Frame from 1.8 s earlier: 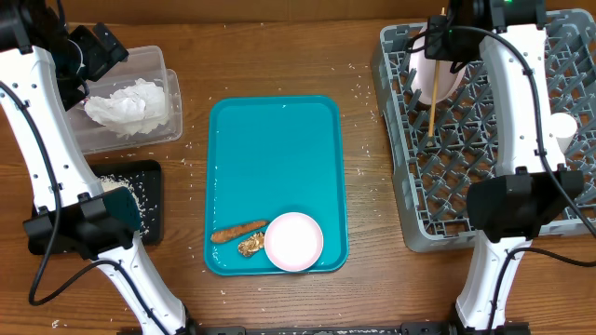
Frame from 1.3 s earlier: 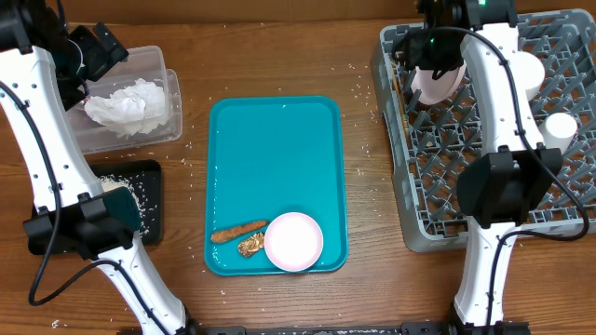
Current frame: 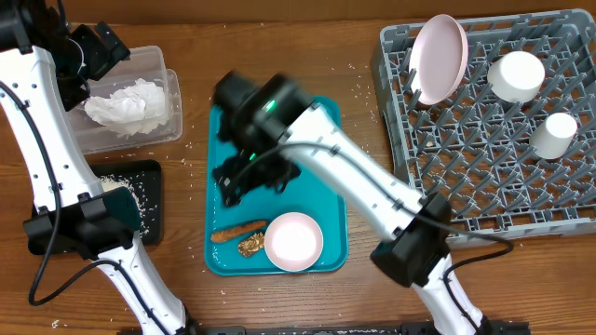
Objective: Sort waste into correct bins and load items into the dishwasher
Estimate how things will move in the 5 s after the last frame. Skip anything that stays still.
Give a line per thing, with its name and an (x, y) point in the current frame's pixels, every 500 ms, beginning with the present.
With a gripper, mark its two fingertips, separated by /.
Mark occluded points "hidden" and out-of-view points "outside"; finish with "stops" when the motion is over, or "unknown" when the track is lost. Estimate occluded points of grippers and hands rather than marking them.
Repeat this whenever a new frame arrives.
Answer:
small pink bowl: (293, 242) (293, 242) (293, 242) (295, 242) (305, 231) (342, 171) (447, 109) (495, 94) (471, 113) (472, 129) (483, 138)
robot's right gripper: (230, 206)/(270, 187) (264, 225)/(300, 223) (256, 226)/(280, 230) (268, 229)/(284, 232) (283, 226)/(284, 226) (296, 178)/(296, 178) (469, 70)/(469, 70) (492, 80)/(492, 80) (473, 103)/(473, 103) (473, 114)/(473, 114) (492, 121)/(492, 124)

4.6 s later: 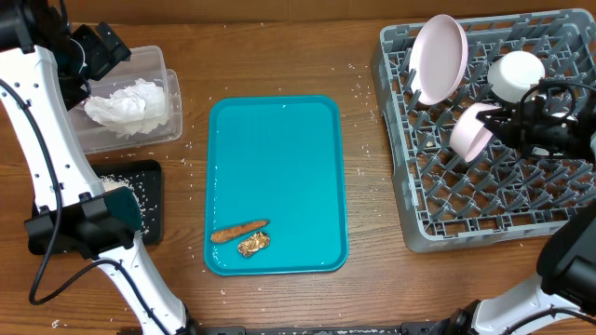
small pink bowl: (473, 132) (486, 140) (491, 157) (492, 161) (492, 161) (492, 161) (494, 163) (495, 168) stops
robot's left gripper: (89, 93)/(128, 58) (89, 94)/(128, 58) (89, 93)/(128, 58) (89, 93)/(128, 58) (89, 93)/(128, 58) (89, 94)/(128, 58) (86, 94)/(125, 59) (84, 95)/(124, 60) (84, 95)/(124, 60) (125, 82)/(157, 45) (168, 61)/(192, 40)
robot's right gripper: (477, 118)/(477, 118) (501, 124)/(501, 130) (546, 143)/(552, 154) (536, 136)/(537, 137) (500, 151)/(500, 151) (499, 145)/(499, 145) (494, 159)/(494, 159) (514, 164)/(514, 164) (483, 141)/(484, 142) (370, 146)/(407, 150) (347, 148)/(384, 146)

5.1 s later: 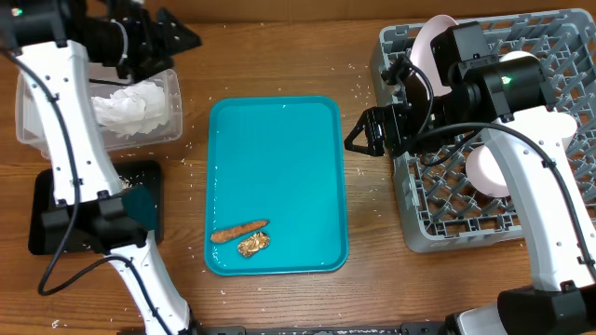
robot's left gripper: (177, 61)/(202, 40) (185, 136)/(229, 127) (211, 230)/(250, 223) (200, 205)/(239, 200) (198, 205)/(241, 208) (227, 229)/(265, 217) (237, 249)/(281, 233) (240, 257)/(279, 237) (240, 248)/(276, 231) (244, 250)/(273, 238) (247, 248)/(268, 239)
robot's right gripper: (348, 146)/(385, 144) (349, 130)/(388, 124) (376, 111)/(423, 113) (400, 102)/(448, 111) (410, 93)/(460, 102) (416, 87)/(468, 96) (423, 86)/(476, 95) stops

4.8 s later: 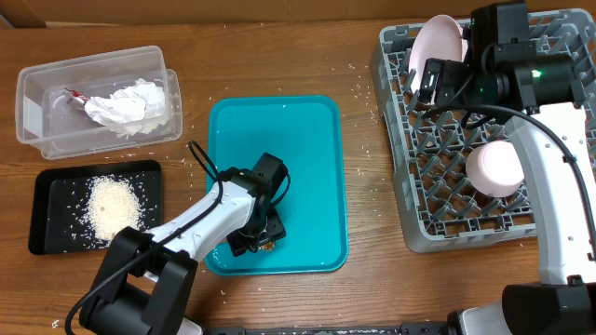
brown food scrap: (260, 244) (259, 232) (234, 203) (144, 189) (102, 186) (107, 195) (113, 201) hidden hidden (116, 204) (116, 204)
robot's left gripper: (245, 249)/(271, 238) (243, 249)/(265, 241) (227, 207)/(251, 196) (131, 200)/(148, 179) (87, 203)/(101, 180) (97, 215)/(116, 188) (99, 204)/(121, 174) (159, 165)/(203, 156) (211, 179)/(250, 197) (234, 198)/(256, 230) (238, 213)/(250, 240)

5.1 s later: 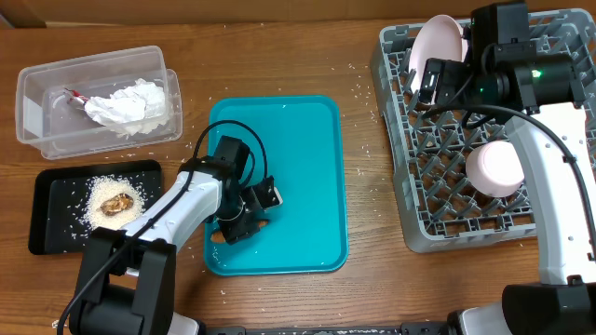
orange carrot: (238, 231) (233, 222) (234, 214) hidden (104, 160) (87, 181) (101, 186) (99, 185) (105, 187) stops
robot's left gripper: (237, 212)/(248, 237) (235, 219)/(238, 224) (237, 210)/(239, 212) (219, 118)/(222, 119) (101, 154)/(104, 152) (80, 184)/(81, 181) (96, 192)/(95, 187) (97, 194)/(96, 189) (98, 197)/(96, 180) (108, 163)/(109, 153) (106, 125)/(107, 120)

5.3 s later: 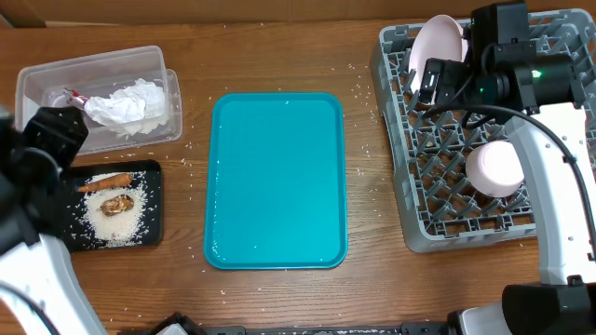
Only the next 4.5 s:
robot's left gripper: (55, 140)/(72, 110) (23, 164)/(54, 117) (40, 168)/(67, 122) (64, 177)/(87, 133) (42, 213)/(69, 172) (22, 231)/(47, 188) stops
robot's right gripper: (425, 86)/(479, 94) (414, 101)/(466, 110) (441, 108)/(499, 119) (513, 212)/(587, 228) (549, 214)/outside (570, 213)/outside stops

